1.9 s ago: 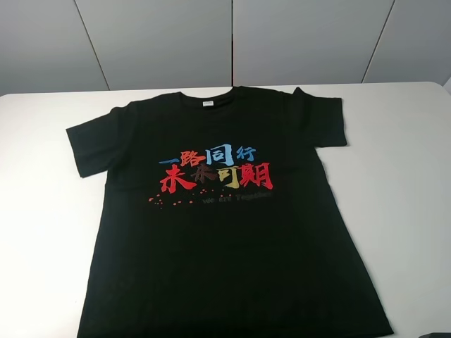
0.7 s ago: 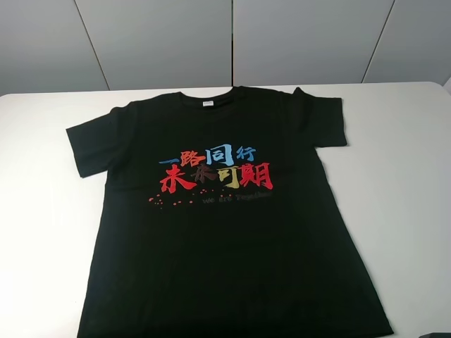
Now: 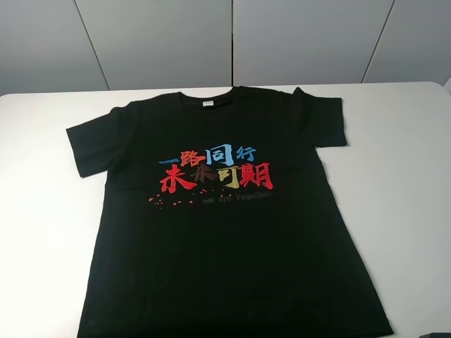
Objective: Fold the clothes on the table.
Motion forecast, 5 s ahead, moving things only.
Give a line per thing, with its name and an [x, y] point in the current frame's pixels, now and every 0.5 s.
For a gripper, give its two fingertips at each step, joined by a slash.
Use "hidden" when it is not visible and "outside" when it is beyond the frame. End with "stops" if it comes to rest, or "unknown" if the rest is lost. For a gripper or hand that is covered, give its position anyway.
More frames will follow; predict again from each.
left gripper: outside outside outside outside outside [73, 150]/[78, 144] [109, 187]/[113, 181] [114, 197]/[119, 191] [116, 201]/[121, 191] [118, 205]/[123, 190] [120, 207]/[125, 189]
right gripper: outside outside outside outside [393, 58]/[390, 46] [342, 120]/[337, 112] [324, 143]/[319, 137] [322, 140]/[318, 134] [321, 139]/[317, 132] stops

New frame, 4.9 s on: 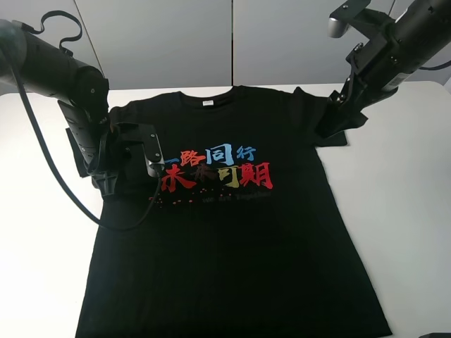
black printed T-shirt: [221, 215] [217, 214] [214, 213] [215, 213] [215, 213] [213, 213] [209, 213] [205, 213] [206, 210] [209, 204] [219, 188]
left gripper: [120, 208]/[125, 189] [120, 204]/[124, 191] [120, 200]/[123, 193] [121, 200]/[124, 195] [122, 198]/[125, 193] [120, 190]/[122, 185] [115, 178]/[118, 173] [110, 173]/[113, 168] [110, 173]/[113, 168] [110, 173]/[113, 168] [118, 162]/[121, 157]
right gripper: [320, 137]/[316, 130] [320, 135]/[315, 129] [318, 138]/[313, 132] [308, 158]/[303, 152] [301, 172]/[296, 166] [295, 182]/[289, 176] [290, 190]/[285, 181] [290, 196]/[286, 176] [292, 186]/[288, 173] [293, 181]/[290, 174] [301, 147]/[298, 142]

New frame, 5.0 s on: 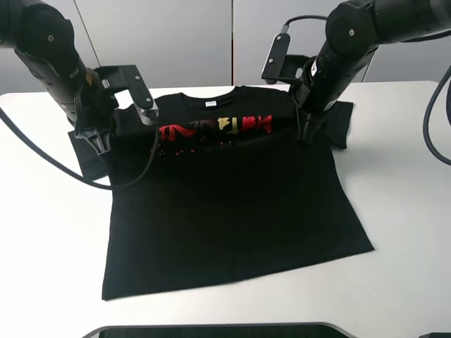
black printed T-shirt: [220, 187] [226, 133] [232, 95] [237, 73] [233, 89] [219, 126] [209, 157] [210, 171] [217, 169] [225, 167] [228, 168]
left gripper: [119, 161]/[122, 156] [132, 109]/[135, 104] [140, 76]/[143, 72] [135, 49]/[138, 45] [124, 77]/[126, 73] [103, 119]/[106, 114] [86, 155]/[89, 150] [88, 166]/[91, 160] [108, 150]/[111, 145] [126, 147]/[129, 143] [127, 147]/[129, 136]
right gripper: [302, 144]/[299, 139] [306, 95]/[304, 91] [311, 56]/[309, 52] [320, 39]/[317, 34] [328, 81]/[325, 76] [323, 127]/[321, 121] [319, 164]/[316, 159] [314, 179]/[312, 173] [309, 184]/[307, 178] [305, 175]/[303, 170] [301, 163]/[299, 153]

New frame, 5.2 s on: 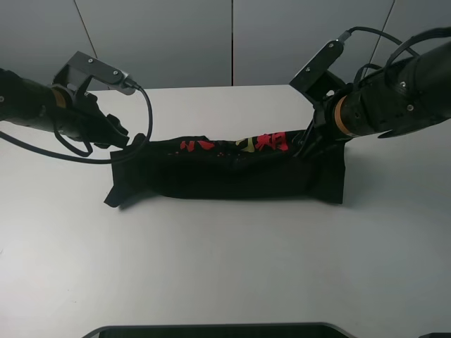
black printed T-shirt: [228, 168] [228, 168] [228, 168] [228, 168] [227, 168] [226, 168] [226, 168] [227, 167] [233, 163] [236, 158] [235, 153]
left gripper: [126, 146]/[128, 132] [123, 146]/[129, 137] [124, 158]/[144, 150] [111, 169]/[145, 164] [104, 166]/[142, 163] stops
right gripper: [299, 158]/[297, 146] [297, 145]/[306, 144] [315, 150]/[345, 149] [308, 157]/[349, 157] [297, 167]/[337, 168] [295, 170]/[333, 172] [295, 170]/[332, 172] [298, 169]/[327, 170] [309, 161]/[315, 162] [315, 139]/[320, 140] [302, 120]/[308, 122]

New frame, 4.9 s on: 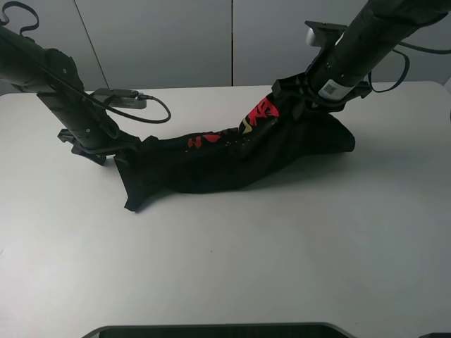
black printed T-shirt: [235, 153] [235, 157] [234, 162] [234, 163] stops
left gripper: [105, 165]/[142, 162] [100, 166]/[135, 165] [101, 156]/[134, 155] [106, 165]/[141, 160] stops
right gripper: [302, 119]/[308, 120] [302, 128]/[308, 129] [302, 139]/[308, 140] [303, 143]/[309, 144] [304, 144]/[310, 145] [308, 145]/[326, 147] [313, 143]/[356, 146] [323, 144]/[368, 149] [315, 164]/[359, 169] [314, 165]/[349, 168] [316, 165]/[333, 168]

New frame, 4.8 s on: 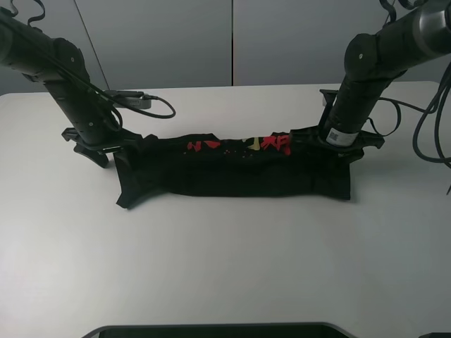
black printed T-shirt: [233, 166] [235, 166] [235, 165] [233, 165] [229, 166] [228, 166] [229, 166] [227, 166] [223, 165] [222, 162] [217, 158]
right gripper: [315, 165]/[336, 168] [317, 165]/[326, 167] [317, 165]/[324, 167] [315, 165]/[346, 169] [310, 168]/[351, 175] [308, 170]/[350, 179] [309, 171]/[331, 176] [308, 171]/[314, 173] [305, 167]/[310, 169] [302, 150]/[308, 152] [286, 130]/[292, 132]

